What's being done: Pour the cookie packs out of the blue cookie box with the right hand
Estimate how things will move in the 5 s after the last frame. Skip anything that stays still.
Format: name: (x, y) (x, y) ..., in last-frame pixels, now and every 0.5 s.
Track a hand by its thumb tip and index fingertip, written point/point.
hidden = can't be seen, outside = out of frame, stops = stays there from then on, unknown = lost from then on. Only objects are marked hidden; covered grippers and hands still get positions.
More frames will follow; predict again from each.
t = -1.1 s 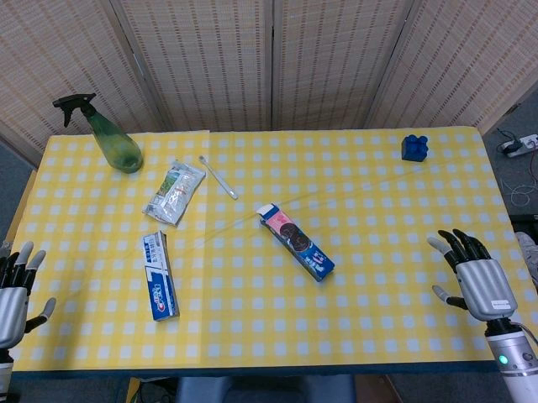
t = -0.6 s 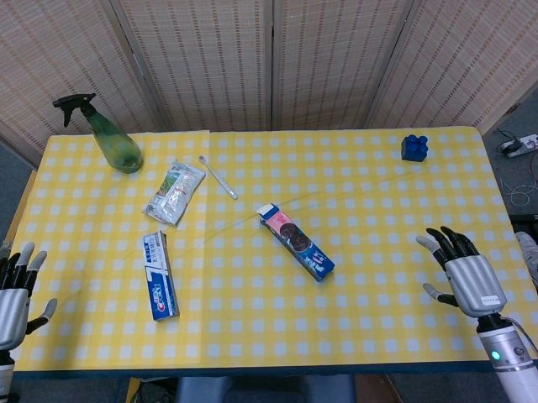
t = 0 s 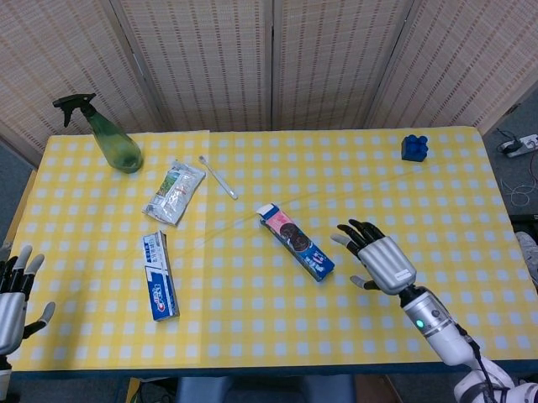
blue cookie box: (296, 243) (296, 243) (296, 242) (300, 238) (305, 235) (305, 235) (305, 235) (304, 233) (308, 223) (318, 212) (318, 222)
left hand: (52, 303)/(42, 255) (54, 304)/(45, 257) (57, 304)/(48, 257) (62, 303)/(54, 256) (61, 304)/(55, 257) (58, 306)/(51, 259) (58, 306)/(51, 260) (57, 306)/(51, 260) (59, 306)/(52, 261) (60, 305)/(55, 259) (63, 304)/(58, 259)
right hand: (351, 278)/(331, 236) (318, 282)/(294, 236) (310, 277)/(288, 228) (328, 263)/(314, 213) (342, 251)/(331, 204) (331, 254)/(322, 222) (332, 249)/(325, 221) (332, 244)/(325, 219) (336, 231)/(324, 205) (341, 224)/(330, 195) (345, 232)/(333, 203)

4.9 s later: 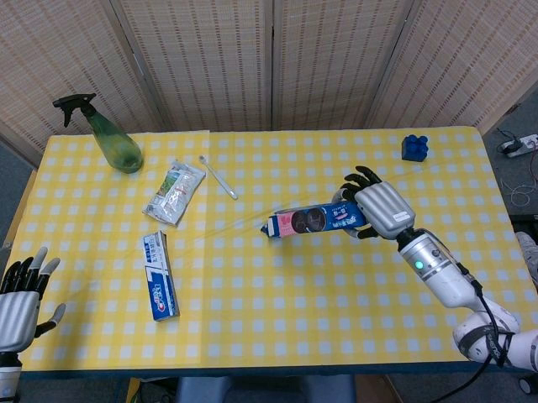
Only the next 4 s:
blue cookie box: (318, 219) (321, 234) (326, 237) (324, 225) (303, 226) (294, 258) (300, 271) (305, 271) (305, 271)
small blue cookie pack: hidden hidden hidden (291, 239) (298, 244) hidden (306, 247) stops
right hand: (346, 230)/(333, 201) (345, 242)/(333, 214) (351, 243)/(336, 216) (350, 235)/(335, 207) (335, 238)/(319, 207) (324, 266)/(310, 238) (334, 281)/(320, 245) (363, 281)/(353, 235) (392, 276)/(383, 235)

